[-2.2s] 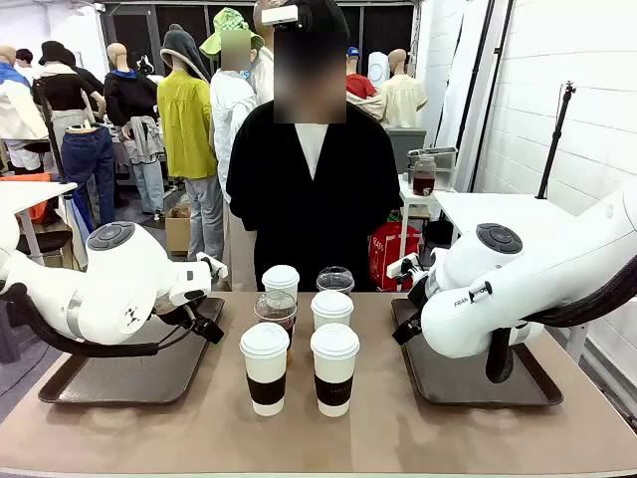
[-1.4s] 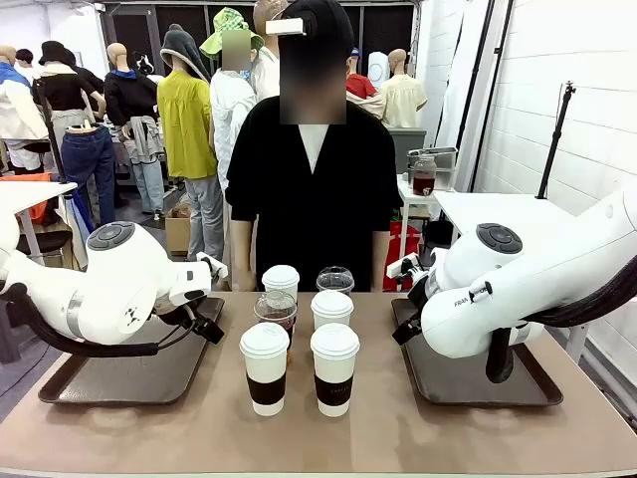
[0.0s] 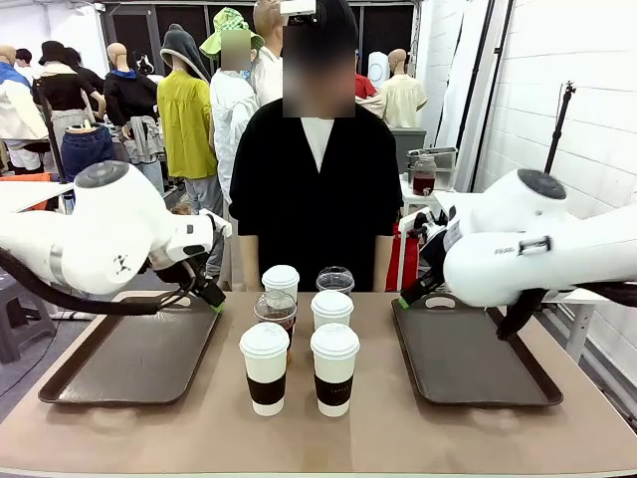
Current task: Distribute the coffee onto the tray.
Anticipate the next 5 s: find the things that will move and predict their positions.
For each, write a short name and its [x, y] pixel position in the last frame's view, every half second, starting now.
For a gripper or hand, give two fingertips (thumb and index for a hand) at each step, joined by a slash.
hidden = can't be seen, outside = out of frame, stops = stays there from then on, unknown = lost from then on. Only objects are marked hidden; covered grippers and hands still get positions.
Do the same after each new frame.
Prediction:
white paper coffee cup: [265, 367] [265, 367] [265, 367] [265, 367] [265, 367] [265, 367] [265, 367] [257, 364] [237, 354] [211, 319] [169, 276]
hand on the left: [261, 303]/[254, 317] [269, 301]/[262, 315] [274, 301]/[267, 315] [275, 301]/[268, 315] [275, 301]/[268, 315] [275, 295]/[263, 307] [273, 286]/[253, 296] [276, 305]/[239, 316] [255, 312]/[210, 326] [228, 283]/[185, 297] [185, 245]/[150, 248]
hand on the right: [375, 302]/[380, 316] [385, 302]/[390, 316] [390, 303]/[395, 317] [391, 302]/[396, 316] [392, 302]/[397, 316] [392, 301]/[397, 314] stops
robot's left gripper: [220, 310]/[191, 293] [218, 290]/[188, 271] [214, 287]/[184, 269] [219, 281]/[197, 262] [219, 264]/[199, 247] stops
robot's right gripper: [431, 286]/[403, 303] [439, 266]/[413, 285] [436, 264]/[412, 284] [436, 256]/[419, 275] [432, 251]/[420, 273] [429, 251]/[416, 272] [430, 250]/[418, 271] [431, 250]/[418, 272] [431, 250]/[418, 272] [431, 250]/[419, 271] [433, 240]/[424, 259]

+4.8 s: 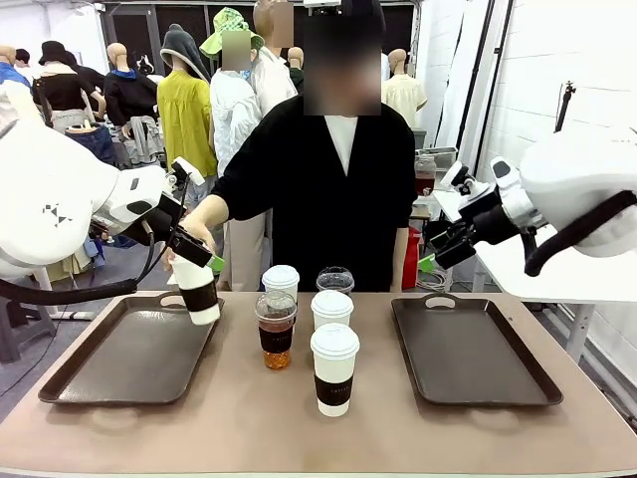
white paper coffee cup: [196, 284] [139, 283] [98, 310] [99, 319] stops
hand on the left: [214, 253]/[175, 259] [157, 252]/[122, 251] [120, 278]/[84, 273] [133, 281]/[93, 279] [189, 275]/[158, 268] [270, 285]/[258, 295] [285, 287]/[278, 301] [278, 289]/[271, 303] [268, 291]/[261, 305] [262, 292]/[255, 306] [263, 289]/[256, 303]
hand on the right: [391, 296]/[396, 310] [391, 296]/[396, 310] [389, 295]/[394, 309] [390, 294]/[395, 308] [395, 293]/[400, 307] [401, 296]/[406, 310] [402, 298]/[407, 312] [392, 290]/[396, 302] [387, 255]/[394, 266] [368, 236]/[381, 251] [321, 276]/[341, 299]
robot's right gripper: [433, 245]/[421, 265] [435, 239]/[431, 257] [444, 236]/[445, 256] [443, 257]/[447, 276] [443, 258]/[446, 277] [443, 259]/[446, 278] [432, 267]/[434, 285] [423, 278]/[426, 295] [416, 281]/[419, 298] [410, 284]/[411, 299] [400, 284]/[400, 298]

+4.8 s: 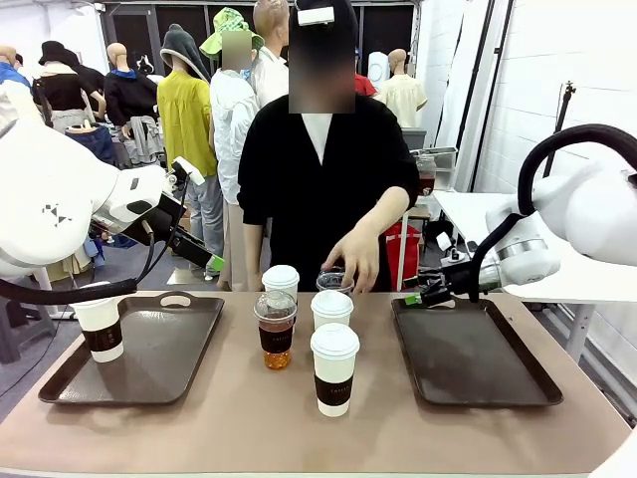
white paper coffee cup: [331, 328] [331, 328] [331, 328] [352, 273] [352, 221] [327, 200] [305, 229] [243, 248] [175, 266] [134, 287] [125, 292]
hand on the left: [262, 290]/[255, 304] [265, 287]/[258, 301] [270, 289]/[263, 303] [288, 228]/[283, 240] [311, 179]/[311, 195] [320, 171]/[328, 192] [296, 206]/[302, 227] [237, 220]/[230, 240] [182, 244]/[154, 244] [148, 263]/[110, 258] [140, 266]/[105, 261]
hand on the right: [323, 267]/[345, 286] [317, 289]/[335, 319] [314, 289]/[334, 319] [333, 233]/[355, 253] [338, 182]/[353, 197] [335, 163]/[340, 180] [365, 228]/[372, 242] [388, 289]/[393, 300] [391, 293]/[396, 306] [393, 291]/[398, 304] [396, 289]/[401, 302]
robot's right gripper: [406, 285]/[407, 300] [383, 286]/[383, 300] [381, 286]/[381, 300] [405, 282]/[405, 295] [414, 287]/[415, 300] [417, 291]/[419, 305] [417, 292]/[420, 306] [417, 292]/[420, 306] [417, 292]/[420, 306] [408, 290]/[411, 303] [384, 297]/[388, 311]

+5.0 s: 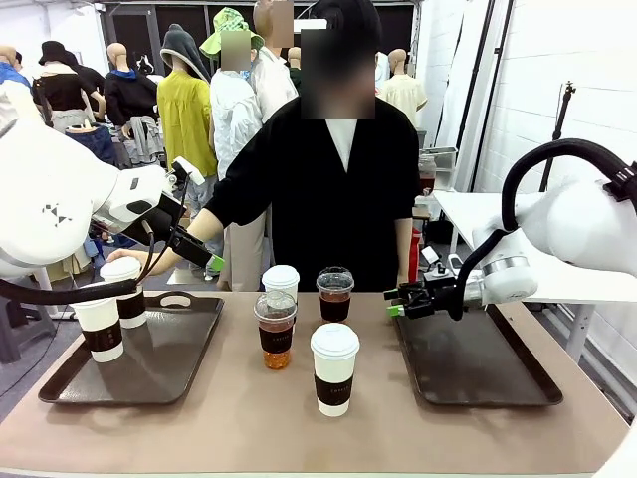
hand on the left: [140, 266]/[105, 261] [142, 270]/[117, 254] [258, 283]/[236, 289] [296, 289]/[289, 303] [294, 290]/[287, 304] [292, 290]/[285, 304] [282, 287]/[275, 301] [267, 287]/[259, 300] [244, 261]/[232, 270] [287, 279]/[276, 293] [330, 298]/[320, 317]
hand on the right: [396, 289]/[401, 302] [402, 289]/[407, 303] [407, 295]/[412, 309] [409, 296]/[414, 310] [406, 296]/[411, 310] [404, 296]/[409, 310] [394, 295]/[399, 309] [389, 295]/[394, 309] [388, 294]/[393, 308] [387, 289]/[392, 303] [386, 285]/[390, 299]
robot's right gripper: [384, 297]/[388, 311] [373, 296]/[374, 311] [373, 296]/[375, 311] [370, 299]/[372, 314] [359, 301]/[361, 317] [351, 300]/[354, 315] [344, 299]/[347, 315] [337, 298]/[341, 314] [332, 297]/[336, 312] [328, 299]/[331, 310] [331, 296]/[333, 307]

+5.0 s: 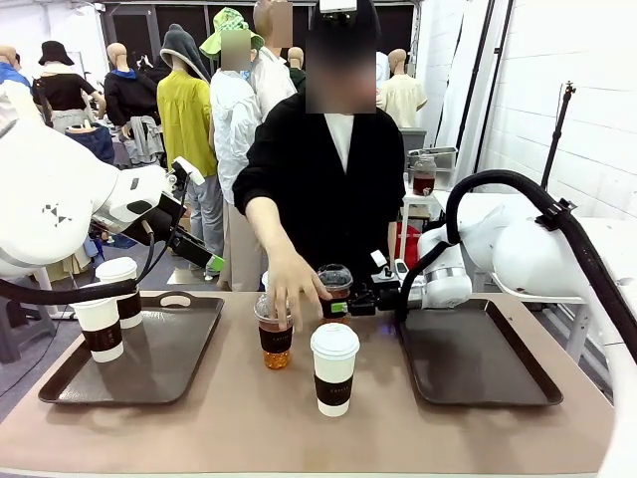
white paper coffee cup: [334, 368] [338, 332] [342, 295] [316, 223] [262, 213] [206, 253] [172, 281] [169, 291] stops
clear plastic iced coffee cup: [334, 296] [367, 290] [400, 283] [423, 289] [430, 298] stops
hand on the left: [330, 298]/[320, 317] [340, 270]/[328, 287] [350, 241]/[335, 257] [320, 177]/[303, 192] [271, 175]/[239, 188] [224, 219]/[189, 227] [191, 251]/[158, 247] [184, 269]/[155, 249] [228, 253]/[201, 239] [290, 289]/[282, 303] [293, 293]/[286, 307]
hand on the right: [386, 285]/[390, 299] [386, 286]/[390, 300] [386, 288]/[390, 302] [389, 293]/[393, 306] [390, 298]/[395, 311] [393, 299]/[398, 312] [396, 297]/[401, 310] [400, 297]/[405, 310] [407, 300]/[412, 313] stops
robot's right gripper: [331, 296]/[333, 307] [357, 264]/[359, 275] [394, 273]/[399, 285] [419, 287]/[425, 300] [426, 298]/[431, 312] [425, 294]/[428, 307] [424, 296]/[426, 309] [425, 297]/[427, 312] [427, 300]/[429, 314] [440, 306]/[441, 320] [455, 309]/[455, 322]

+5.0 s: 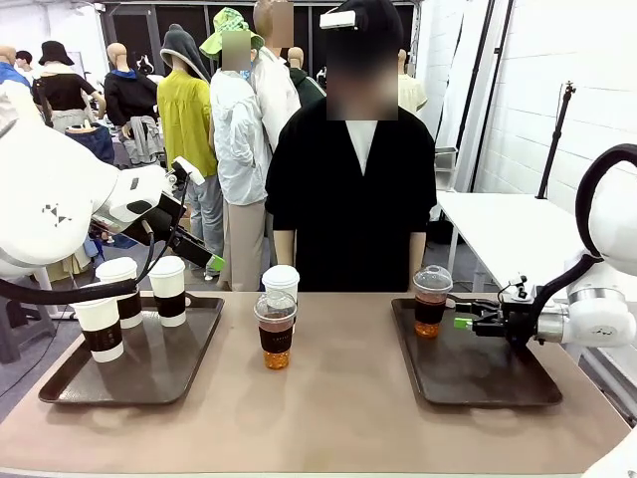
white paper coffee cup: [282, 300] [282, 300] [282, 300] [282, 300] [282, 300] [282, 300] [285, 295] [278, 277] [213, 235] [145, 287] [97, 329]
hand on the left: [293, 293]/[286, 307] [292, 292]/[285, 306] [286, 292]/[279, 306] [282, 275]/[263, 291] [279, 258]/[248, 276] [289, 260]/[251, 272] [307, 271]/[273, 275] [294, 248]/[266, 258] [234, 200]/[199, 206] [169, 251]/[119, 257] [122, 297]/[64, 299]
hand on the right: [409, 299]/[414, 312] [406, 299]/[411, 312] [397, 295]/[402, 308] [393, 294]/[397, 307] [388, 293]/[393, 306] [386, 293]/[391, 306] [389, 293]/[394, 306] [391, 293]/[396, 306] [390, 295]/[395, 308] [386, 289]/[391, 301] [383, 283]/[387, 296]
robot's right gripper: [455, 309]/[455, 322] [455, 307]/[453, 321] [455, 308]/[454, 321] [455, 308]/[454, 321] [456, 309]/[455, 323] [461, 317]/[460, 332] [439, 324]/[443, 342] [408, 329]/[411, 349] [377, 326]/[375, 346] [355, 321]/[352, 341] [354, 322]/[350, 341]

